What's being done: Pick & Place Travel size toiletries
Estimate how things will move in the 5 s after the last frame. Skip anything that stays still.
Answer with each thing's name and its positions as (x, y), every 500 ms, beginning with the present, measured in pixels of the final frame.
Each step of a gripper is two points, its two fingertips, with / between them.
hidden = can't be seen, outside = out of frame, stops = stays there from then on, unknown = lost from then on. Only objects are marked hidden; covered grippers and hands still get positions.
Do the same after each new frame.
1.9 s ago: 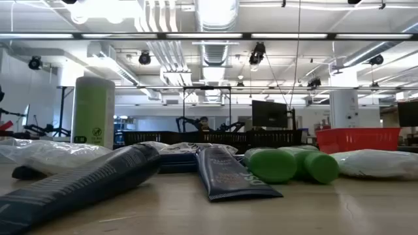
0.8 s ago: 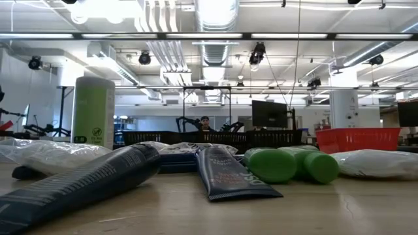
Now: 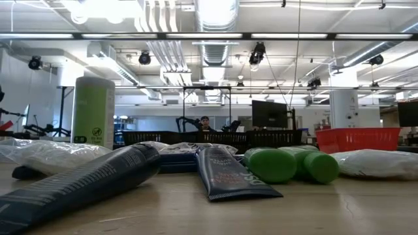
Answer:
small green bottle: (297, 156) (297, 156) (297, 156) (297, 156) (300, 156) (301, 145) (317, 135) (345, 129) hidden hidden hidden
robot's left gripper: outside outside outside outside outside outside outside outside outside outside (140, 13)/(140, 9)
robot's right gripper: outside (329, 45)/(332, 62) (366, 82)/(349, 93) (329, 116)/(295, 116) (319, 160)/(281, 153) (312, 163)/(297, 160) (325, 90)/(324, 93) (355, 119)/(366, 121) (352, 130)/(373, 133) (324, 94)/(345, 105) (301, 104)/(329, 115)

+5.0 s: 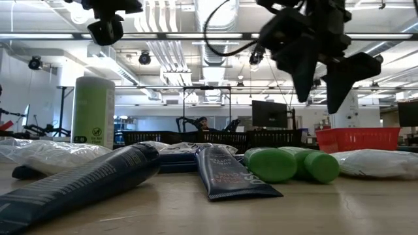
green bottle with round cap: (307, 164) (309, 164) (311, 164) (326, 97) (339, 87) hidden hidden hidden hidden hidden hidden
green oval bottle: (270, 164) (261, 164) (252, 164) (250, 164) (250, 164) (250, 164) (250, 164) (250, 164) (263, 164) (269, 164) (294, 127)
navy shave butter tube: (229, 174) (220, 175) (212, 175) stops
white item in clear wrapper: (374, 164) (369, 163) (365, 162) (358, 163) stops
robot's left gripper: (140, 13)/(140, 9) (134, 32)/(134, 28) (136, 28)/(136, 24) (134, 28)/(134, 24) (134, 29)/(134, 25) (134, 29)/(133, 25) (133, 30)/(133, 26) (132, 31)/(132, 27) stops
robot's right gripper: (301, 104)/(329, 115) (278, 157)/(320, 161) (275, 173)/(303, 174) (275, 80)/(291, 86) (327, 93)/(339, 92) (332, 124)/(349, 122) (287, 99)/(314, 102) (228, 113)/(276, 122) (224, 159)/(266, 159) (253, 180)/(295, 178) (252, 163)/(269, 162)

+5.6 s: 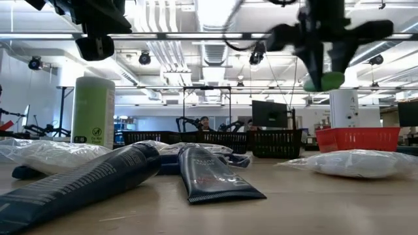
white item in clear wrapper: (355, 164) (355, 164) (355, 164) (355, 164) (352, 163) (349, 163) (347, 163) stops
robot's left gripper: (129, 32)/(129, 28) (129, 33)/(129, 29) (129, 33)/(129, 29) (129, 33)/(129, 29) (129, 33)/(129, 29) (129, 34)/(129, 30) (128, 39)/(128, 35) (123, 74)/(122, 70) (84, 110)/(82, 106) (135, 75)/(134, 65) (117, 104)/(115, 96)
robot's right gripper: (323, 91)/(336, 90) (346, 119)/(361, 118) (328, 113)/(355, 112) (312, 110)/(350, 112) (369, 140)/outside (369, 172)/outside (354, 141)/(411, 156) (299, 111)/(348, 129) (231, 99)/(265, 119) (307, 118)/(355, 134) (280, 115)/(305, 127)

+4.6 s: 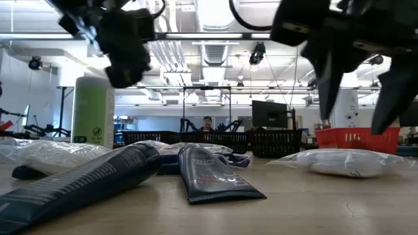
robot's left gripper: (150, 67)/(149, 55) (115, 109)/(114, 105) (130, 133)/(129, 128) (132, 147)/(128, 142) (131, 144)/(123, 139) (130, 147)/(121, 145) (133, 156)/(125, 153) (141, 137)/(135, 134) (127, 147)/(121, 146) (130, 142)/(124, 137) (133, 128)/(129, 120)
robot's right gripper: (320, 125)/(364, 138) (276, 115)/(303, 128) (210, 85)/(241, 111) (180, 75)/(207, 105) (112, 94)/(123, 109) (137, 135)/(137, 136) (141, 159)/(141, 159) (130, 140)/(130, 140) (147, 152)/(147, 152) (155, 165)/(155, 165) (155, 167)/(155, 167)

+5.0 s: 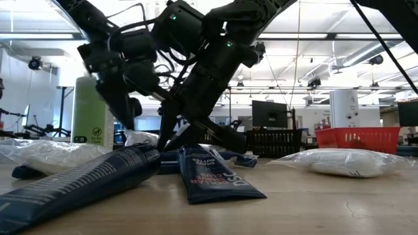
clear vanity pack: (144, 144) (144, 144) (144, 144) (144, 144) (142, 142) (140, 134) (141, 112) (143, 99) (145, 123) (151, 128) (151, 130)
robot's left gripper: (133, 128)/(129, 120) (136, 135)/(136, 123) (134, 139)/(135, 124) (131, 139)/(131, 124) (133, 134)/(132, 126) (127, 124)/(127, 124) (132, 90)/(132, 90) (130, 85)/(130, 85) (138, 110)/(138, 110) (140, 117)/(140, 117) (137, 121)/(137, 122)
robot's right gripper: (155, 167)/(155, 167) (156, 167)/(156, 167) (156, 168)/(156, 168) (155, 167)/(155, 167) (151, 165)/(151, 165) (150, 142)/(150, 142) (180, 90)/(186, 93) (194, 75)/(204, 81) (180, 77)/(193, 86) stops

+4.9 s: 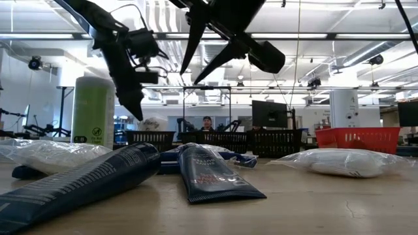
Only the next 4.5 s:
navy shave butter tube: (212, 176) (212, 176) (212, 176) (212, 176) (212, 176) (212, 176) (212, 176) (212, 176) (213, 177) (233, 182)
large navy tube: (78, 186) (78, 186) (78, 186) (78, 186) (78, 186) (78, 186) (78, 186) (78, 186) (78, 186) (98, 183)
white item in clear wrapper: (57, 158) (57, 158) (57, 158) (57, 158) (57, 158) (44, 161) (39, 161) stops
blue razor in clear wrapper: (206, 155) (206, 155) (206, 155) (206, 155) (206, 155) (174, 149) (138, 155) stops
slim dark blue toiletry: (170, 168) (170, 168) (170, 168) (170, 168) (170, 168) (169, 167) (169, 167) (169, 167) (169, 167) (219, 167)
robot's left gripper: (140, 119)/(140, 119) (131, 106)/(132, 110) (125, 79)/(126, 77) (110, 83)/(108, 75) (126, 120)/(122, 116) (118, 139)/(113, 137) (122, 125)/(117, 121) (128, 135)/(123, 130) (110, 154)/(105, 150) (129, 134)/(126, 127)
robot's right gripper: (182, 75)/(193, 83) (180, 74)/(196, 85) (183, 81)/(204, 94) (206, 138)/(229, 149) (208, 152)/(232, 163) (158, 115)/(176, 135) (147, 92)/(164, 113) (132, 94)/(152, 118) (112, 132)/(140, 156) (160, 137)/(194, 156)

